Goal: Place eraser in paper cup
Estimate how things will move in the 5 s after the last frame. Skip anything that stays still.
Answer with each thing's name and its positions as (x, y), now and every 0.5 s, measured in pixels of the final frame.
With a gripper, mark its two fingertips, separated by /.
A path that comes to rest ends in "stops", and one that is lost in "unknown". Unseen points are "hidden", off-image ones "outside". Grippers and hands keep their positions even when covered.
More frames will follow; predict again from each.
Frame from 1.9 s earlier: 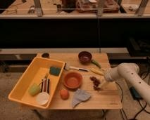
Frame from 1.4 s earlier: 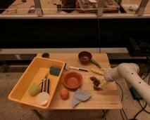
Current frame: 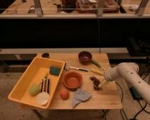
robot's right gripper: (99, 85)/(99, 70) (92, 80)/(89, 64) (83, 79)/(78, 63) (83, 79)/(78, 63) (76, 76)/(65, 64) (63, 78)/(45, 73) (50, 78)/(30, 81) (50, 78)/(31, 83) (54, 82)/(37, 87) (55, 82)/(40, 87) (57, 81)/(41, 84)

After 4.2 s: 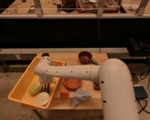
striped eraser: (45, 86) (46, 86) (47, 86) (47, 86) (46, 86) (46, 87) (45, 87) (46, 87) (49, 85) (54, 82) (57, 78)
yellow plastic bin: (37, 82) (38, 82) (39, 83) (39, 83) (39, 83) (39, 83) (39, 83) (39, 83) (39, 83) (41, 83) (45, 84)
white paper cup: (43, 98) (44, 98) (45, 98) (45, 99) (45, 99) (45, 99) (45, 99) (45, 99) (45, 99) (48, 99) (53, 99)
light green sponge brush: (37, 87) (38, 87) (38, 87) (37, 87) (37, 87) (36, 87) (35, 88) (35, 88) (36, 88) (39, 89) (42, 90)
robot's right gripper: (54, 83)/(38, 88) (56, 81)/(41, 85) (57, 81)/(41, 84) (51, 83)/(42, 85) (51, 84)/(40, 87) (51, 85)/(39, 88) (52, 86)/(40, 89) (50, 87)/(40, 90) (49, 88)/(45, 89) (56, 83)/(52, 84) (59, 77)/(55, 78)

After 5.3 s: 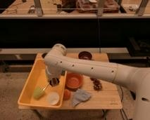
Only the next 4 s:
striped eraser: (54, 79) (52, 89) (50, 92) (50, 95) (52, 95) (53, 95) (54, 95) stops
robot's right gripper: (55, 78)/(51, 79) (53, 87)/(48, 88) (50, 90)/(45, 91) (50, 92)/(45, 94) (54, 94)/(45, 97) (60, 93)/(46, 98) (62, 93)/(48, 97) stops

